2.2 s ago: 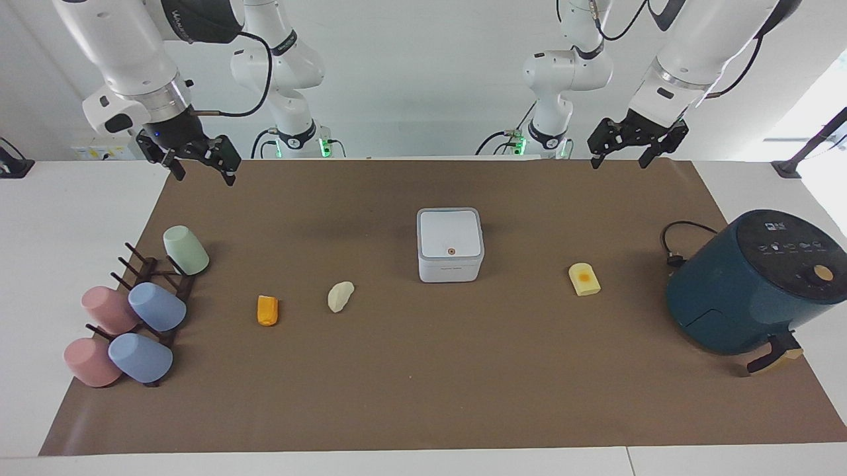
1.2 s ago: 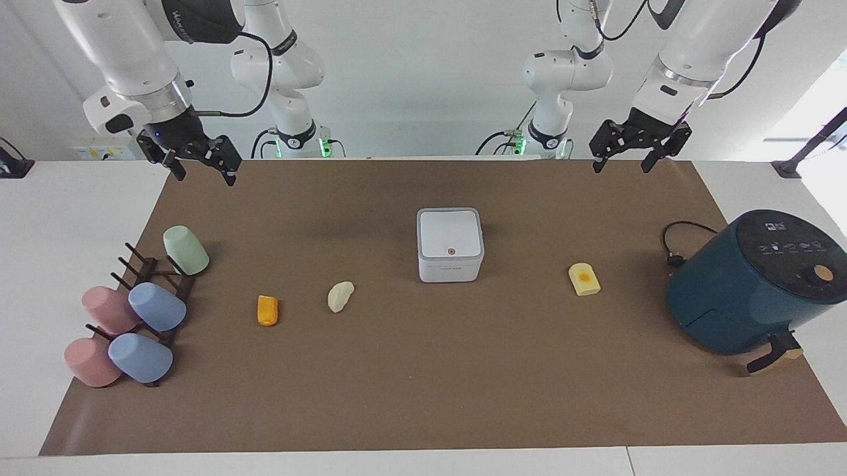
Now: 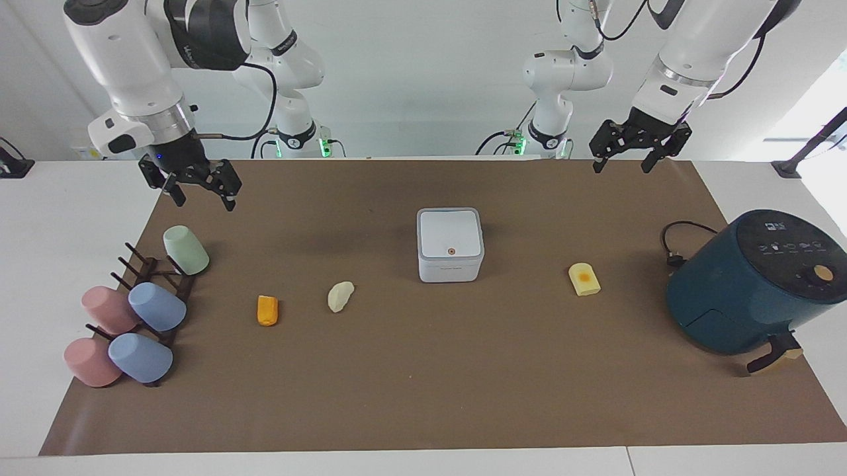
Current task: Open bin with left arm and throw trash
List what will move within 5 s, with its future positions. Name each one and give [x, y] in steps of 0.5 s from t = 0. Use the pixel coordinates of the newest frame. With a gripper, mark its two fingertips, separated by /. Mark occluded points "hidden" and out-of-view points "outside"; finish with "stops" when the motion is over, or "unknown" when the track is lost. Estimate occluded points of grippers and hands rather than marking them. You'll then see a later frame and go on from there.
orange corn piece: [267, 309] [267, 309] [267, 309] [267, 309] [267, 310] [268, 311] [264, 307] [252, 287] [244, 252] [241, 225] [237, 206]
robot's left gripper: [600, 169]/[645, 168] [602, 167]/[647, 166] [599, 167]/[644, 166] [579, 170]/[624, 171] [526, 182]/[569, 180] [509, 180]/[551, 178] [448, 204]/[468, 206] [447, 235]/[447, 235] [447, 242]/[448, 242] stops
robot's right gripper: [186, 210]/[232, 215] [200, 271]/[243, 275] [215, 298]/[255, 300] [233, 310]/[271, 311] [250, 309]/[286, 307] [262, 311]/[279, 310] [256, 308]/[273, 308] [246, 285]/[264, 285] [240, 251]/[258, 251] [239, 208]/[258, 208] [229, 203]/[249, 202]

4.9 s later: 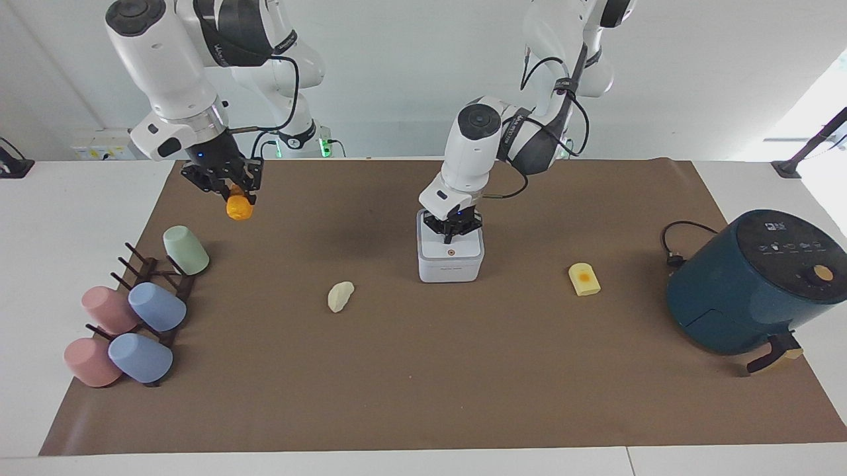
orange corn piece: [238, 205] [235, 207] [237, 206] [320, 213] [399, 223] [434, 229] [447, 231] [446, 239] [438, 246] stops
robot's left gripper: [447, 242]/[447, 242] [454, 235]/[455, 235] [514, 186]/[515, 186] [570, 193]/[570, 193] [596, 197]/[605, 198] [587, 192]/[628, 197] [594, 206]/[635, 210] [594, 232]/[633, 233] [582, 263]/[617, 261] [572, 283]/[603, 279] [576, 287]/[593, 285]
robot's right gripper: [232, 202]/[252, 201] [228, 204]/[248, 203] [235, 204]/[255, 203] [311, 214]/[330, 213] [399, 221]/[417, 221] [427, 228]/[444, 227] [439, 232]/[456, 230] [435, 229]/[464, 226] [407, 232]/[447, 230] [351, 264]/[393, 265] [311, 288]/[350, 289]

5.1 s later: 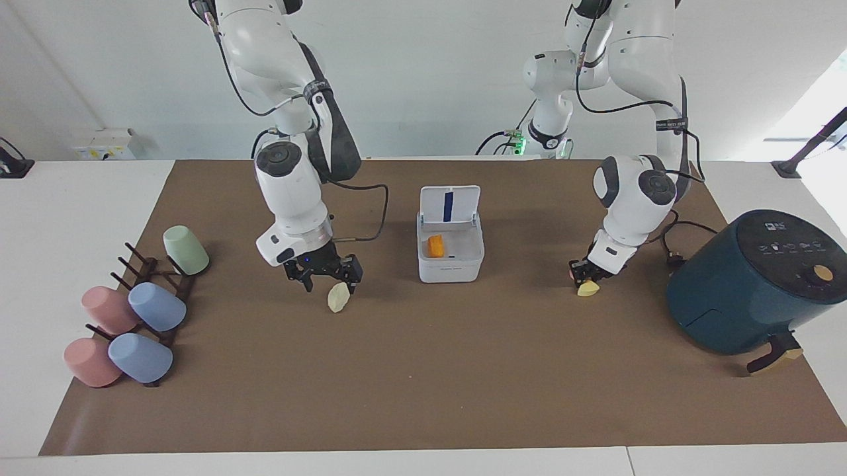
white dumpling: [340, 296] [340, 296] [340, 296] [335, 297] [324, 277] [314, 236] [346, 217] [398, 224] [432, 232] [444, 230] [451, 229]
pale yellow food piece: [585, 282] [584, 275] [510, 261] [457, 246] [451, 247] [445, 251] [437, 254] stops
robot's left gripper: [579, 287]/[591, 285] [586, 279]/[589, 278] [482, 255]/[485, 255] [449, 248]/[453, 247] [442, 248]/[462, 247] [436, 236]/[473, 235] [482, 231]/[522, 226] [563, 209]/[605, 207] [604, 185]/[648, 184] [605, 154]/[649, 153] [603, 157]/[646, 156]
robot's right gripper: [312, 289]/[351, 291] [318, 297]/[354, 299] [327, 298]/[352, 299] [334, 299]/[340, 299] [315, 270]/[319, 270] [307, 232]/[311, 232] [341, 216]/[345, 216] [406, 226]/[410, 226] [432, 233]/[436, 233] [435, 231]/[445, 231] [421, 228]/[458, 227]

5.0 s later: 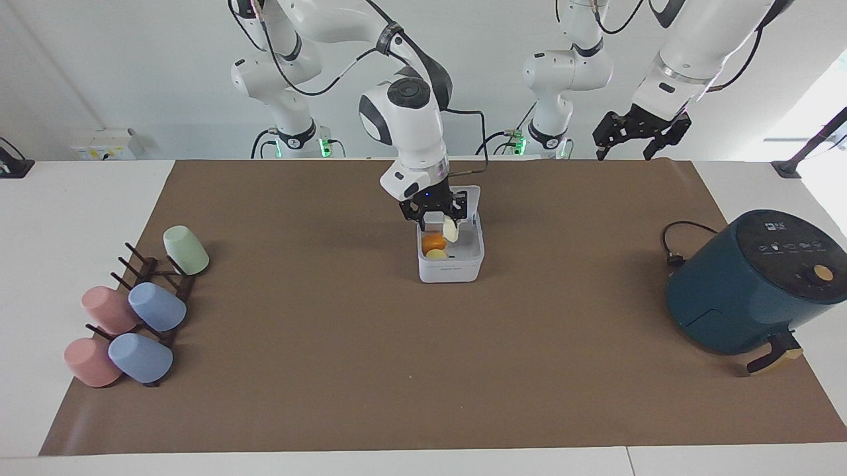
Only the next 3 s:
white dumpling: [451, 229] [460, 252] stops
robot's right gripper: [420, 228]/[458, 227] [419, 228]/[457, 228] [357, 239]/[398, 240] [284, 227]/[326, 230] [236, 202]/[280, 207] [204, 178]/[249, 184] [197, 167]/[243, 173]

